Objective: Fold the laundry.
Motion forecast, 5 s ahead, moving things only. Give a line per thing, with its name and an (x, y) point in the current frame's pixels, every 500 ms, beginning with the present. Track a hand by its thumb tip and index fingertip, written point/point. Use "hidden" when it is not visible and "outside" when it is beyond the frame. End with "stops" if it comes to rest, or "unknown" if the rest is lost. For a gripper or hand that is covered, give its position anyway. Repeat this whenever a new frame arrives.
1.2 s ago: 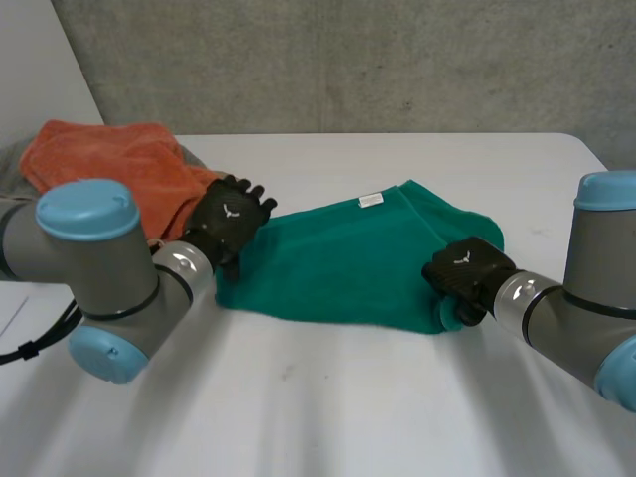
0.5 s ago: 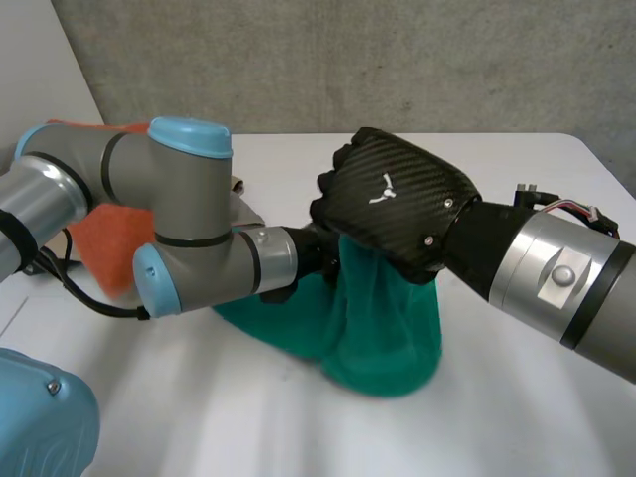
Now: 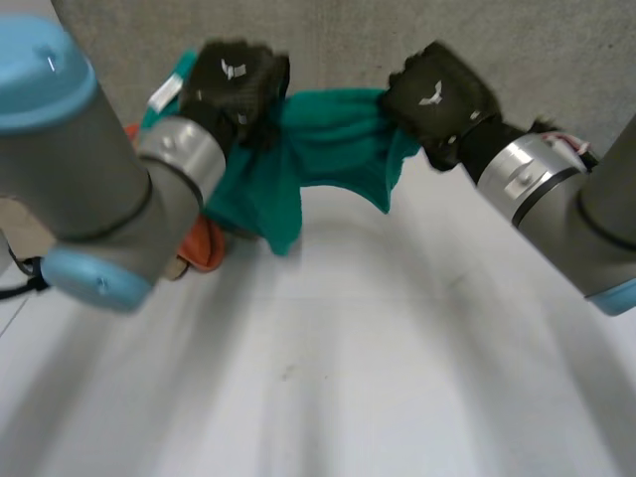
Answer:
green towel: (270, 159) (281, 278) (289, 285) (293, 267) (297, 185) (318, 222) (332, 242) (337, 239) (342, 236) (338, 236) (333, 236)
left robot hand: (266, 142)/(282, 97) (255, 288)/(272, 221) (208, 271)/(241, 206) (219, 274)/(247, 227) (212, 130)/(226, 105) (216, 217)/(233, 172) (215, 260)/(233, 208) (205, 237)/(220, 197) (195, 213)/(208, 187) (185, 210)/(197, 187) (175, 211)/(186, 189)
right robot hand: (422, 147)/(385, 103) (404, 309)/(357, 252) (430, 282)/(416, 193) (422, 274)/(409, 210) (423, 152)/(408, 125) (421, 246)/(394, 211) (424, 300)/(392, 259) (436, 292)/(409, 250) (449, 285)/(425, 241) (450, 257)/(426, 213) (449, 224)/(423, 179)

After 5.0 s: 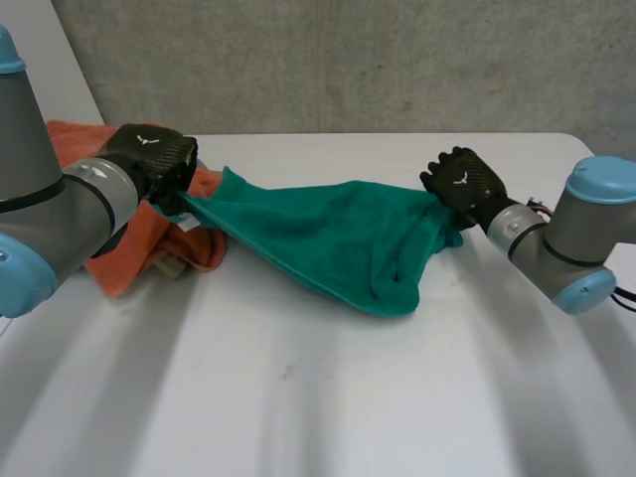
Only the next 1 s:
green towel: (333, 236) (357, 187) (383, 238)
left robot hand: (175, 211)/(186, 189) (120, 155)/(132, 130) (168, 167)/(179, 147)
right robot hand: (449, 224)/(423, 179) outside (612, 189)/(594, 171)

